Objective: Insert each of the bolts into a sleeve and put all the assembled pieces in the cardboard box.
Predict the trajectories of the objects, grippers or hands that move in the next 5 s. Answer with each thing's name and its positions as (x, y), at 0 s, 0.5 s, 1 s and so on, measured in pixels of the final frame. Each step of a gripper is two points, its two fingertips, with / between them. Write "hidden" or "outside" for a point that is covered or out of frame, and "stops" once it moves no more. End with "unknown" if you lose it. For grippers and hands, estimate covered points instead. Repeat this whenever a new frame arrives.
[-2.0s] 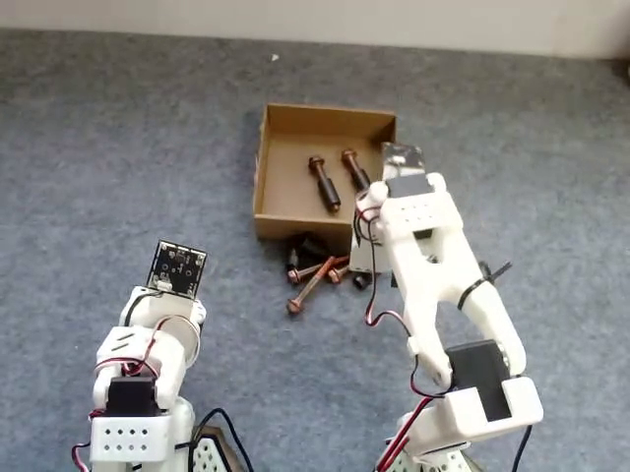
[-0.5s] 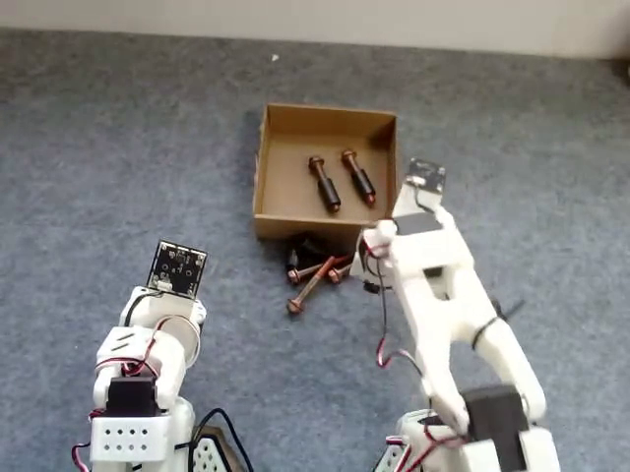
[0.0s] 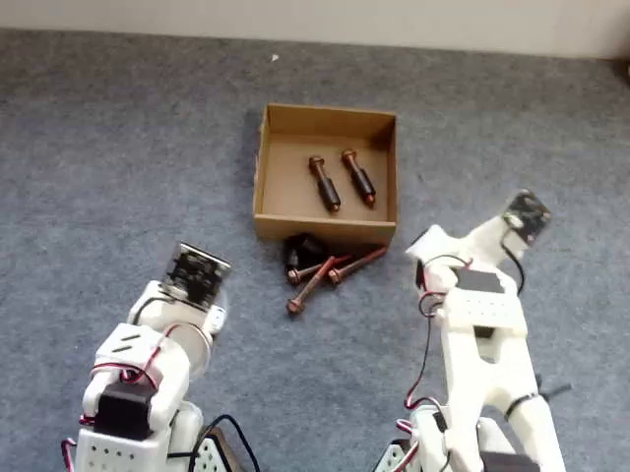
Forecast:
copper bolt: (311, 285) (311, 285) (311, 285) hidden hidden hidden (237, 290) stops
copper bolt: (318, 268) (318, 268) (318, 268) (319, 276) (320, 285) (280, 283) (230, 278) (204, 285) (198, 286) (198, 286) hidden
copper bolt: (357, 265) (357, 265) (357, 265) (362, 271) (366, 277) stops
left gripper: (192, 300)/(204, 304) (248, 286)/(262, 297) (286, 274)/(309, 298) (292, 279)/(310, 298) (298, 284)/(310, 298) (263, 281)/(275, 291) (219, 276)/(231, 282) (197, 272)/(222, 284) (208, 268)/(223, 291) (225, 268)/(227, 302) (235, 281)/(232, 299)
right gripper: (428, 261)/(442, 274) (463, 252)/(474, 266) stops

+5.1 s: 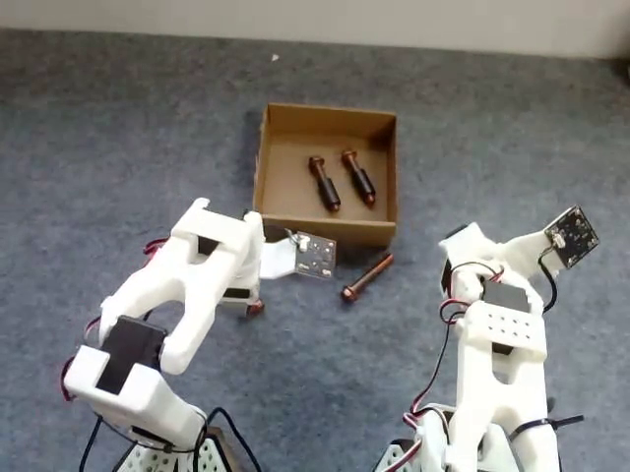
copper bolt: (237, 292) hidden (282, 157) (285, 227) (303, 229) (308, 224) (304, 219) (301, 213) (305, 219) (316, 242) (326, 251)
black sleeve: hidden hidden (433, 235) (347, 252) (307, 257) (304, 252) (304, 252) (305, 251) (308, 250) (317, 251) (326, 256)
left gripper: (237, 284)/(233, 297) (256, 257)/(254, 269) (272, 161)/(286, 168) (273, 216)/(295, 223) (292, 218)/(316, 227) (296, 214)/(320, 223) (293, 208)/(316, 217) (289, 202)/(313, 211) (294, 208)/(317, 217) (301, 228)/(326, 240) (253, 253)/(302, 280)
right gripper: (462, 254)/(474, 268) (459, 251)/(471, 265) (422, 230)/(441, 240) (336, 253)/(357, 247) (296, 262)/(319, 248) (293, 258)/(316, 244) (293, 258)/(316, 245) (293, 258)/(316, 246) (297, 257)/(319, 246) (306, 255)/(329, 240) (311, 252)/(339, 241)

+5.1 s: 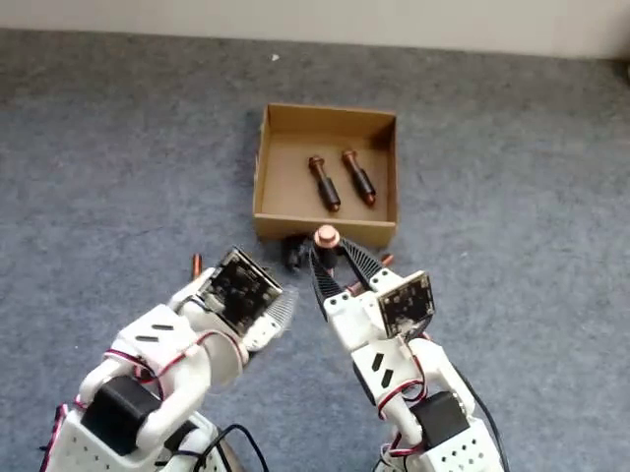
copper bolt: (328, 252) (330, 265) (335, 268) (349, 168) (346, 175) (343, 182) (341, 188) hidden hidden (341, 188) (341, 188)
black sleeve: (328, 257) (331, 270) (336, 273) (349, 172) hidden hidden hidden hidden hidden (342, 188) (342, 188)
copper bolt with black sleeve: (325, 184) (325, 184) (325, 184) (325, 184) (308, 189) (292, 194) (279, 199) stops
copper bolt with black sleeve: (359, 177) (359, 177) (359, 177) (359, 177) (365, 175) (371, 173) stops
left gripper: (241, 258)/(295, 289) (189, 267)/(205, 273) (184, 298)/(197, 301) (178, 304)/(190, 307) stops
right gripper: (312, 252)/(341, 241) (316, 267)/(342, 257) (320, 270)/(345, 262) (335, 170)/(360, 164) (326, 193)/(353, 184) (317, 215)/(346, 204) (310, 235)/(339, 222) (311, 245)/(334, 233) (311, 256)/(330, 244) (331, 292)/(350, 283) (343, 314)/(362, 305)

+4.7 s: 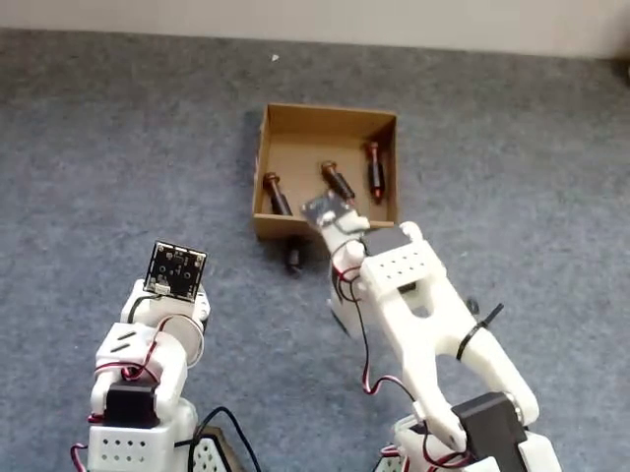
copper bolt: hidden hidden hidden (367, 278) (367, 278) (367, 278) (367, 278) (367, 278) (367, 278) hidden (311, 221)
black sleeve: hidden hidden hidden hidden hidden (411, 278) (451, 266) (482, 259) (490, 258) stops
left gripper: (178, 304)/(190, 307) (178, 304)/(190, 307) (178, 304)/(190, 307) (178, 304)/(190, 307) (178, 304)/(190, 307) (172, 300)/(185, 303) (198, 269)/(213, 277) (291, 254)/(306, 272) (347, 262)/(365, 284) (359, 268)/(370, 280) (315, 229)/(327, 234)
right gripper: (342, 310)/(360, 301) (344, 317)/(363, 308) (350, 321)/(368, 312) (364, 306)/(383, 300) (395, 289)/(414, 290) (400, 274)/(421, 279) (440, 259)/(461, 268) (472, 249)/(492, 262) (480, 249)/(500, 261) stops

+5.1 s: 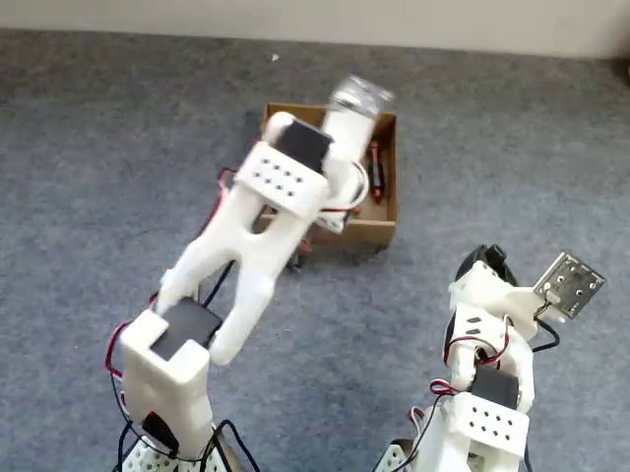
copper bolt: (311, 221) (231, 213) (230, 242) (232, 270) (232, 270) (232, 270) (232, 270) (233, 271) (234, 271) hidden hidden
black sleeve: (490, 259) (490, 259) (490, 259) (490, 259) (490, 259) (490, 259) (490, 259) (490, 259) (489, 261) (469, 264) (425, 261)
left gripper: (304, 218)/(317, 223) (222, 212)/(236, 206) (220, 246)/(230, 235) (214, 261)/(234, 237) (212, 259)/(282, 220) (192, 227)/(210, 242) (214, 246)/(220, 275) (230, 260)/(228, 288) (241, 258)/(237, 270) (247, 240)/(248, 252) (241, 226)/(254, 235)
right gripper: (480, 249)/(501, 262) (480, 249)/(501, 262) (480, 249)/(501, 262) (480, 249)/(501, 262) (480, 249)/(501, 262) (480, 249)/(501, 262) (480, 249)/(501, 262) (480, 249)/(501, 262) (479, 251)/(499, 264) (459, 255)/(480, 265) (414, 255)/(436, 258)

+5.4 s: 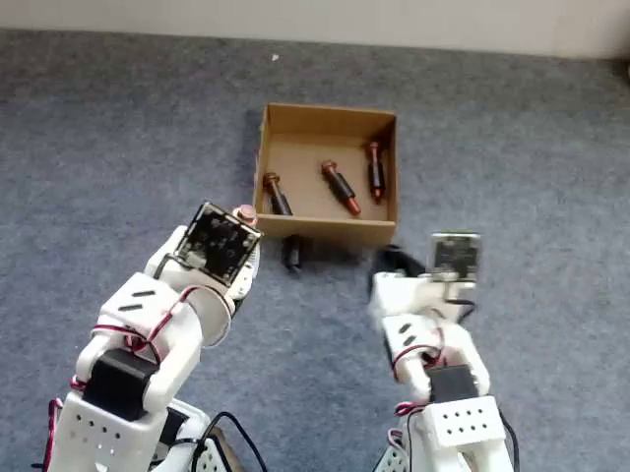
copper bolt: (247, 229) (254, 236) (269, 233) (270, 227) (277, 232) (283, 236) (296, 243) (321, 256) (338, 255) (338, 183) (341, 157)
black sleeve: (390, 260) (294, 286) (285, 265) (285, 265) (286, 263) (286, 261) (296, 256) (321, 259) (338, 259) (338, 186) (339, 143)
left gripper: (236, 215)/(258, 222) (242, 226)/(266, 231) (256, 221)/(280, 228) (257, 213)/(282, 220) (264, 218)/(288, 225) (271, 222)/(295, 230) (274, 230)/(304, 240) (241, 248)/(271, 261) (164, 287)/(179, 290) (162, 291)/(176, 294) (160, 294)/(174, 296)
right gripper: (379, 256)/(401, 253) (282, 288)/(301, 273) (274, 268)/(293, 252) (274, 266)/(293, 250) (274, 265)/(295, 249) (275, 264)/(297, 248) (285, 258)/(310, 243) (305, 254)/(333, 245) (322, 255)/(349, 249) (322, 182)/(350, 179) (323, 153)/(353, 151)

